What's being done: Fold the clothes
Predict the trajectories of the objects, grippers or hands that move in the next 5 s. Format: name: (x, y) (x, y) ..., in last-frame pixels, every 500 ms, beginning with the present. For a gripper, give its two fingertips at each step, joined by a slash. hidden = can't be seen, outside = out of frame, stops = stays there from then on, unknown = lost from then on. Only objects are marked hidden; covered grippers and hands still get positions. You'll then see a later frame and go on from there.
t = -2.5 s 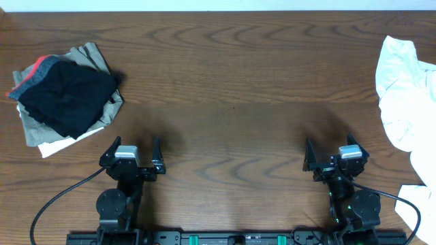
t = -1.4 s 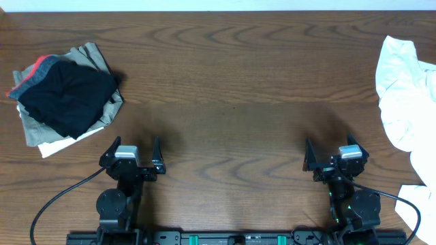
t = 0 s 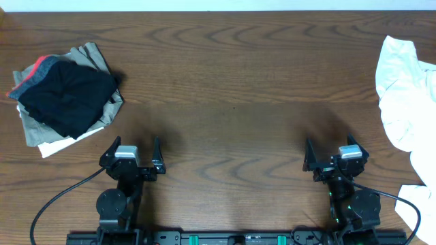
white T-shirt with robot print: (416, 117) (416, 117) (416, 117) (416, 117) (416, 117) (416, 117) (416, 117) (415, 116) (414, 112) (412, 108) (382, 101)
robot's left gripper: (122, 137)/(158, 138) (122, 137)/(158, 138) (125, 138)/(160, 138) (132, 142)/(165, 140) (135, 140)/(168, 133) (137, 140)/(169, 134) stops
robot's right gripper: (308, 139)/(346, 134) (308, 139)/(346, 134) (307, 142)/(344, 138) (318, 143)/(357, 142) (322, 130)/(359, 134) (430, 139)/outside outside outside outside outside (313, 87)/(319, 88)

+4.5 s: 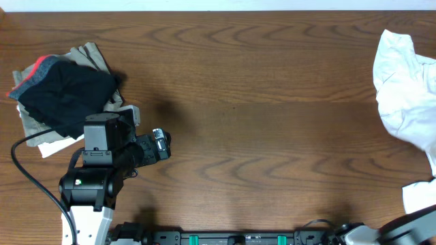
white T-shirt with robot print: (412, 108) (382, 101) (380, 101) (380, 101) (380, 101) (380, 101) (380, 101) (380, 101) (364, 93) (337, 105) (331, 109)
robot's right gripper: outside (313, 87)/(319, 88) (316, 107)/(336, 113) (372, 129)/(392, 140) (366, 137)/(367, 138) (304, 123)/(315, 123) (366, 121)/(382, 127) (368, 137)/(368, 137) (320, 116)/(320, 116) (270, 145)/(273, 144) (291, 124)/(304, 122)

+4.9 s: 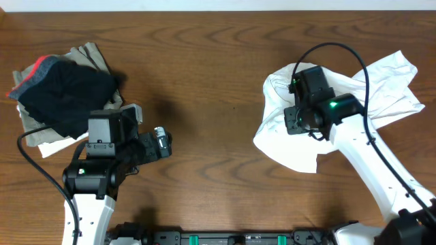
white T-shirt with robot print: (331, 109) (331, 109) (331, 109) (331, 109) (331, 109) (333, 109) (327, 115) (298, 142) (298, 142) (298, 142) (288, 138)
robot's left gripper: (139, 144)/(171, 136) (139, 144)/(171, 136) (139, 144)/(171, 136) (139, 144)/(171, 136) (139, 144)/(171, 136) (139, 144)/(171, 136) (139, 143)/(171, 136) (144, 143)/(174, 136) (198, 145)/(228, 154) (223, 149)/(251, 163) (208, 144)/(210, 145)
robot's right gripper: (290, 121)/(303, 119) (298, 139)/(300, 138) (289, 146)/(289, 146) (281, 137)/(299, 132) (284, 137)/(301, 133) (291, 139)/(291, 139) (274, 149)/(275, 149) (257, 163)/(265, 157) (293, 132)/(305, 132) (295, 137)/(308, 138) (296, 137)/(309, 138)

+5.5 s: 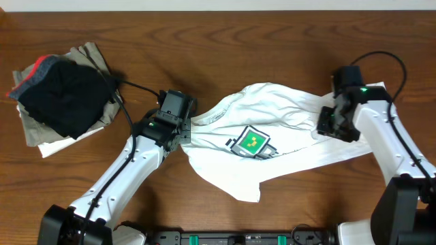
white T-shirt with robot print: (277, 135) (277, 135) (277, 135) (277, 135) (273, 130) (261, 116) (249, 103) (249, 99) (251, 97) (267, 93) (271, 93)
robot's left gripper: (163, 127)/(183, 127) (196, 109)/(225, 117) (222, 91)/(247, 105) (227, 92)/(249, 106) (219, 69)/(221, 70) (163, 68)/(175, 66) (167, 95)/(182, 92) (167, 100)/(182, 97) (167, 101)/(182, 98) (167, 101)/(182, 98) (171, 108)/(187, 105)
robot's right gripper: (325, 130)/(338, 135) (337, 134)/(350, 139) (334, 143)/(347, 149) (333, 143)/(347, 148) (333, 141)/(346, 146) (334, 118)/(347, 124) (346, 103)/(362, 109) (350, 103)/(366, 108) (357, 100)/(357, 100) (371, 47)/(392, 54) (351, 87)/(379, 95)

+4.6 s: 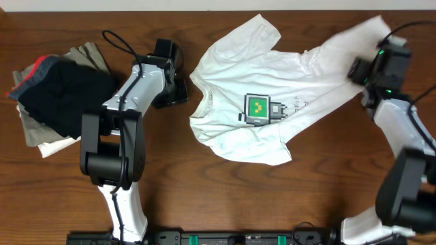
robot's left gripper: (167, 103)/(182, 100) (174, 108)/(189, 106) (179, 108)/(194, 106) (179, 107)/(194, 105) (179, 107)/(194, 104) (179, 105)/(195, 103) stops
robot's right gripper: (355, 67)/(385, 76) (357, 84)/(381, 92) (363, 86)/(381, 93) (362, 84)/(375, 91) (369, 83)/(372, 85) (367, 82)/(378, 88) (370, 83)/(377, 87) (373, 85)/(373, 85) (377, 95)/(377, 95) (387, 82)/(398, 88) (368, 82)/(378, 86)

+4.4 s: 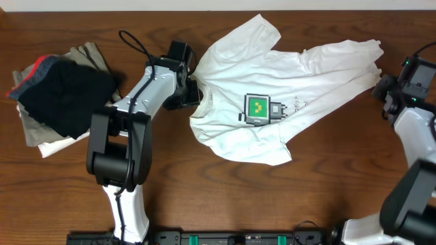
robot's left gripper: (180, 104)/(195, 102) (180, 104)/(195, 101) (180, 103)/(195, 101) (180, 103)/(195, 100) (180, 102)/(195, 100) (180, 101)/(196, 99) (180, 101)/(196, 99) (183, 126)/(199, 123) (206, 147)/(222, 144) (211, 153)/(227, 151) (218, 147)/(228, 146)
robot's right gripper: (389, 84)/(398, 89) (368, 82)/(380, 87) (371, 85)/(371, 85) (387, 74)/(387, 74) (371, 78)/(387, 82) (369, 82)/(372, 83) (379, 76)/(379, 76) (374, 107)/(374, 107) (372, 120)/(372, 120) stops

